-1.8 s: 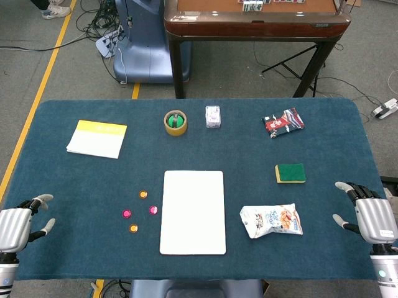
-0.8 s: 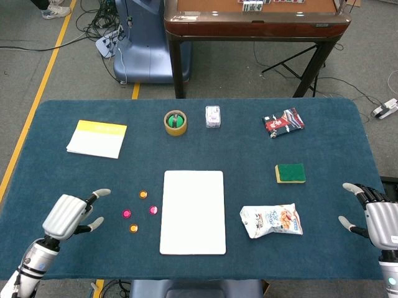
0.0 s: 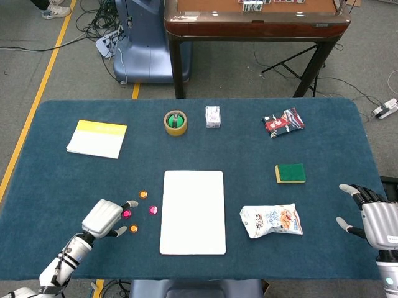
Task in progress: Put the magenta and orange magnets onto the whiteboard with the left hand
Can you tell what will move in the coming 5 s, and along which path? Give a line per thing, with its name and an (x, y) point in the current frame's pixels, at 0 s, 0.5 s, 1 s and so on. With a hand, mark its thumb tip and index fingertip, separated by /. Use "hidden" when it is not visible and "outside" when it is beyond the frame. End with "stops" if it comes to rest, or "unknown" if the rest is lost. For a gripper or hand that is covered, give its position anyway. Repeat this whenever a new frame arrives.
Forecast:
magenta magnet: (126, 214) (126, 214) (126, 214) (126, 214) (126, 214) (126, 214) (132, 212) (145, 209) (168, 213) (179, 220) (180, 222)
left robot hand: (126, 228)/(137, 204) (126, 225)/(135, 205) (127, 223)/(134, 206) (124, 221)/(129, 206) (126, 219)/(130, 207) (126, 220)/(128, 209) (131, 217)/(133, 207) (144, 215)/(147, 204) (166, 218)/(171, 207) (173, 224)/(180, 212) (165, 221)/(174, 206)
right robot hand: (337, 218)/(340, 186) (335, 219)/(338, 186) (335, 219)/(336, 186) (334, 219)/(336, 186) (335, 218)/(336, 186) (335, 218)/(336, 186) (335, 218)/(337, 186) (337, 219)/(340, 186) (345, 220)/(351, 187) (352, 220)/(360, 187) (350, 220)/(357, 187)

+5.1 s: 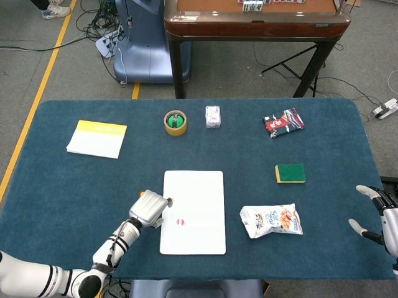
magenta magnet: hidden (153, 210) (153, 210) (153, 210) (153, 210) (156, 211) (163, 209) (172, 209) (178, 210) (182, 210) (182, 210)
left robot hand: (162, 220)/(170, 206) (156, 219)/(163, 204) (155, 217)/(160, 204) (153, 216)/(156, 205) (151, 216)/(155, 205) (154, 216)/(157, 206) (161, 214)/(165, 204) (170, 215)/(174, 204) (176, 216)/(180, 204) (179, 215)/(187, 199) (164, 218)/(171, 202)

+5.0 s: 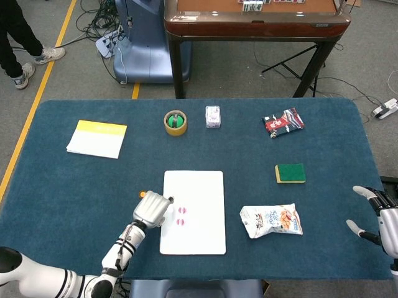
orange magnet: hidden hidden hidden (133, 228) (133, 228) (133, 229) (140, 224) (159, 211) (178, 198) (192, 192) (200, 187)
left robot hand: (164, 218)/(171, 202) (146, 228)/(154, 215) (141, 233)/(148, 220) (135, 235)/(141, 222) (134, 235)/(139, 223) (133, 235)/(137, 224) (140, 230)/(144, 220) (158, 217)/(163, 207) (177, 204)/(182, 193) (192, 198)/(196, 188) (200, 192)/(204, 183)
right robot hand: (347, 220)/(353, 188) (345, 220)/(350, 188) (344, 220)/(349, 188) (343, 220)/(348, 187) (343, 220)/(347, 187) (343, 220)/(347, 187) (343, 220)/(348, 187) (346, 222)/(352, 189) (352, 224)/(361, 190) (362, 225)/(373, 191) (368, 225)/(381, 192)
bystander's hand: outside outside (16, 40)/(15, 46) (25, 35)/(23, 42) (17, 16)/(17, 23) outside (5, 16)/(6, 21) (3, 19)/(4, 24) stops

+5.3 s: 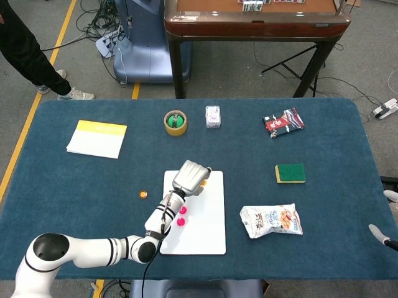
orange magnet: (143, 194) (143, 194) hidden hidden hidden (143, 194) (143, 194) (143, 195) (144, 196) (161, 192) (181, 190)
left robot hand: (202, 188)/(206, 178) (201, 187)/(209, 171) (181, 193)/(187, 177) (158, 198)/(163, 184) (148, 200)/(151, 187) (143, 201)/(146, 189) (142, 201)/(145, 189) (142, 201)/(144, 190) (144, 201)/(145, 191) (160, 197)/(163, 187) (180, 196)/(183, 185)
right robot hand: (369, 225)/(384, 192) (369, 225)/(384, 191) (363, 224)/(376, 190) (356, 223)/(365, 189) (353, 222)/(361, 188) (353, 222)/(361, 188) (353, 222)/(361, 188) (353, 222)/(361, 188) (353, 222)/(361, 188) (354, 223)/(363, 189) (358, 224)/(368, 190)
bystander's hand: (2, 19)/(3, 23) (2, 19)/(4, 23) (2, 19)/(4, 23) (10, 13)/(15, 19) (34, 17)/(39, 23) (57, 29)/(60, 34) (51, 36)/(53, 42) (61, 31)/(63, 37) (68, 31)/(71, 36) (68, 35)/(70, 40) (59, 33)/(60, 38)

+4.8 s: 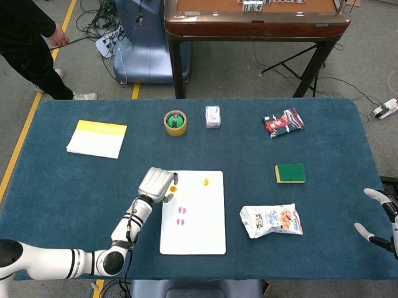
orange magnet: (173, 189) (192, 192) (201, 193) (198, 190) (199, 192) (205, 194) (210, 192) stops
left robot hand: (172, 195)/(175, 184) (192, 198)/(195, 188) (201, 199)/(205, 188) (197, 196)/(201, 185) (198, 197)/(202, 187) (205, 199)/(208, 189) (204, 198)/(210, 180) (190, 196)/(197, 177) (165, 195)/(171, 174) (123, 193)/(128, 171) (84, 208)/(88, 183)
right robot hand: (355, 223)/(364, 190) (361, 224)/(372, 191) (368, 225)/(381, 191) (366, 224)/(381, 191) (366, 224)/(380, 191) (368, 224)/(382, 191) (368, 225)/(381, 191) (365, 224)/(377, 191) (357, 223)/(368, 190) (348, 221)/(356, 188) (343, 220)/(348, 187)
bystander's hand: (67, 39)/(68, 43) (47, 25)/(47, 30) (27, 1)/(24, 6) outside outside outside outside outside outside outside outside

